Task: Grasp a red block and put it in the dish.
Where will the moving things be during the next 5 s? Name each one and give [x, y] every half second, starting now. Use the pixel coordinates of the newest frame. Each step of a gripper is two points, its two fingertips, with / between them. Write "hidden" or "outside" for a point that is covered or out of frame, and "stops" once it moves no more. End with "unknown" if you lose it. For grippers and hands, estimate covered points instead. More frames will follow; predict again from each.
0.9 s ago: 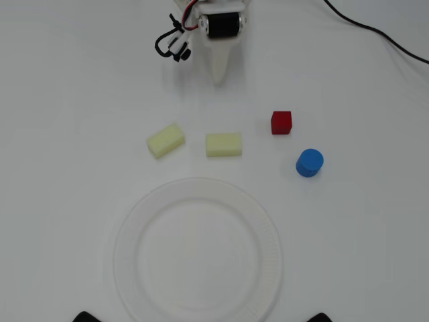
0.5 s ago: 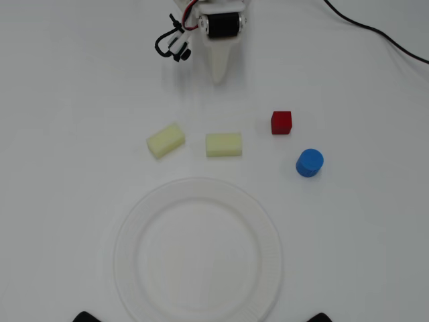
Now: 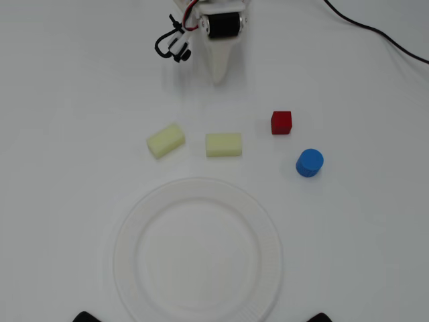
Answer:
red block: [282, 123] [282, 123] [282, 123] [282, 123] [282, 123] [276, 116] [257, 131] [232, 164] [206, 196] [200, 214] [205, 223]
white robot gripper: [218, 84]/[217, 80] [228, 77]/[226, 73] [248, 86]/[241, 75] [283, 118]/[262, 93] [295, 137]/[269, 106] [286, 130]/[267, 111] [265, 142]/[252, 130] [239, 175]/[227, 162] [212, 207]/[203, 194] [205, 224]/[197, 212] [210, 232]/[203, 219]

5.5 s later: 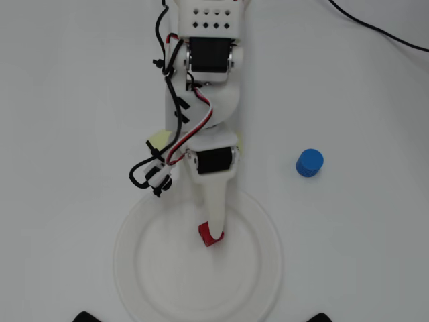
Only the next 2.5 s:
white robot gripper: [216, 239]/[210, 226] [217, 193]/[211, 178] [218, 148]/[212, 130] [219, 102]/[212, 82] [215, 94]/[211, 81] [211, 86]/[210, 80]

